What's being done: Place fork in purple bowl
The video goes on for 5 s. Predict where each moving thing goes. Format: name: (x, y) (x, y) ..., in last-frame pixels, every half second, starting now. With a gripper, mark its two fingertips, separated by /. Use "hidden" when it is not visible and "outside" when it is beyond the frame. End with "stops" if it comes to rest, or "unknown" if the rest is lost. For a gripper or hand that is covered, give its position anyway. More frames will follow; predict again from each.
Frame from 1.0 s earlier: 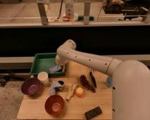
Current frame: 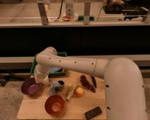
small fork: (41, 85) (35, 89) (32, 90) stops
robot's right gripper: (38, 81)/(37, 81) (35, 85)/(30, 87) (37, 84)/(21, 91) (35, 83)/(18, 89) (34, 80)/(17, 85) stops

